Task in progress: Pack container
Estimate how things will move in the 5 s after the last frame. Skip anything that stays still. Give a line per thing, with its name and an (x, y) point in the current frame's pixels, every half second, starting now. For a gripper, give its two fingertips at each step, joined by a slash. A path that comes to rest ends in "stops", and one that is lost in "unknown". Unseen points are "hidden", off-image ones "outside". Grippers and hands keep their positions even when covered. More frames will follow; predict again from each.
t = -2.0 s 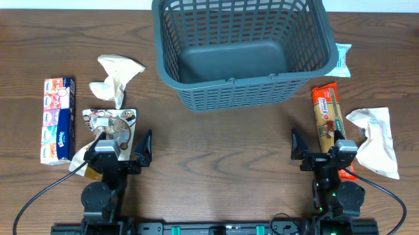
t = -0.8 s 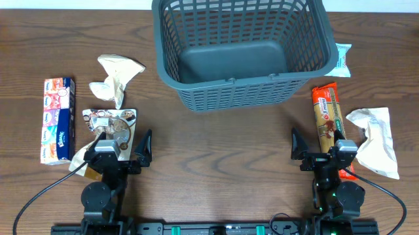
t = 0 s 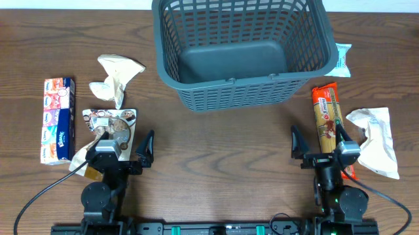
robot's left gripper: (109, 133)/(143, 133) (94, 118)/(133, 117) (68, 103)/(116, 100) (63, 128)/(113, 125) (65, 125)/(114, 121) (68, 108)/(116, 107) (75, 101)/(121, 100) (80, 96)/(124, 96) stops
robot's right gripper: (301, 127)/(334, 125) (307, 138)/(348, 124) (329, 143)/(374, 127) (323, 130)/(366, 125) (370, 122)/outside (374, 97)/outside (365, 82)/(406, 79) (339, 91)/(373, 95) (329, 102)/(360, 107) (321, 115)/(351, 118) (324, 124)/(353, 129)

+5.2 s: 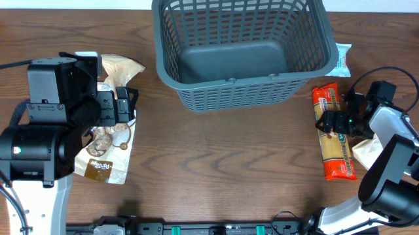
orange spaghetti packet: (333, 131) (333, 131) (334, 131) (335, 130) (349, 112) (377, 66) (376, 13) (300, 6) (235, 35) (225, 70) (225, 70)
robot's right gripper: (323, 125)/(352, 130) (321, 124)/(348, 130) (317, 123)/(342, 129) (334, 125)/(334, 125) (335, 124)/(335, 125) (399, 51)/(400, 51) outside outside (233, 18)/(234, 17) (223, 18)/outside outside

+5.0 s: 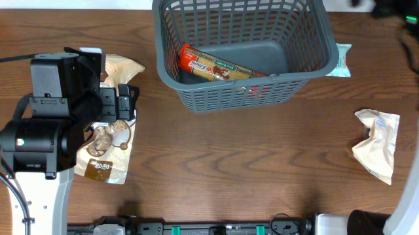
crumpled white pouch: (378, 144) (378, 144) (378, 144) (378, 144) (377, 144) (374, 143) (372, 142) (373, 130) (380, 87) (388, 45) (351, 13)
robot's right gripper: outside (397, 73)/outside (400, 97)/outside (373, 129)/(410, 136) (357, 127)/(388, 135) (354, 127)/(384, 138) (366, 140)/(368, 141) (370, 133)/(370, 133) (399, 92)/(399, 92) outside outside

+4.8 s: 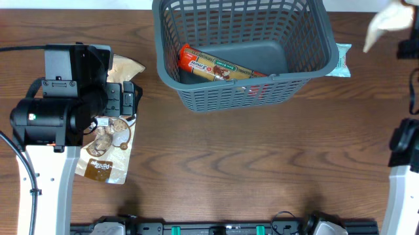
crumpled white pouch: (392, 19) (290, 4) (252, 24) (235, 63) stops
robot's left gripper: (87, 90)/(129, 93) (87, 90)/(129, 93) (87, 93)/(129, 96) (87, 93)/(129, 96) (87, 92)/(129, 96) (87, 92)/(129, 96) (87, 94)/(129, 98) (87, 94)/(129, 98) (87, 95)/(129, 98) (87, 100)/(129, 103) (87, 100)/(129, 103)
robot's right gripper: outside outside (250, 7)/(263, 4) outside (384, 5)/outside (366, 59)/(404, 67) (349, 56)/(380, 59) (332, 66)/(361, 67) (317, 63)/(344, 62) (321, 55)/(347, 56) (325, 58)/(350, 61)

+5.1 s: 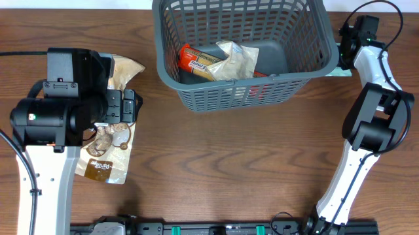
small teal wipes packet: (338, 60) (338, 60) (338, 59) (338, 59) hidden hidden (271, 31) (272, 51) (272, 59) stops
robot's left gripper: (87, 100)/(129, 103) (87, 100)/(129, 103) (87, 100)/(129, 102) (87, 100)/(129, 102) (87, 100)/(129, 102) (87, 101)/(129, 102) (87, 104)/(129, 105) (87, 103)/(129, 105) (61, 104)/(104, 100) outside/(27, 88) (7, 114)/(44, 106)
robot's right gripper: (325, 58)/(350, 61) (325, 58)/(345, 61) (334, 59)/(334, 59) (340, 51)/(340, 51) outside outside (270, 36)/(270, 36) (254, 50)/(283, 41) (270, 28)/(305, 16) (341, 30)/(398, 18) (348, 38)/(406, 26)

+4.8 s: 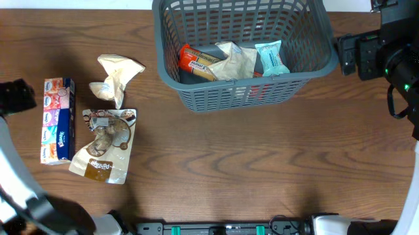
colourful Kleenex tissue multipack: (58, 121) (58, 121) (58, 121) (56, 119) (51, 111) (46, 66) (115, 30) (148, 28) (175, 11) (213, 23) (233, 37)
robot's left gripper: outside/(25, 98) (31, 117)/(62, 111) (48, 126)/(73, 120) (57, 123)/(63, 122) (58, 122)/(63, 120) (38, 54)/(46, 55) (125, 13)/(132, 18) (148, 15)/(154, 22) outside/(174, 5) (230, 5)/(233, 13) (232, 29)/(235, 35)
robot's right gripper: (346, 37)/(403, 25) (350, 32)/(409, 20) (351, 30)/(411, 19) (356, 26)/(418, 16) outside outside outside outside outside (415, 116)/outside (408, 117)/outside

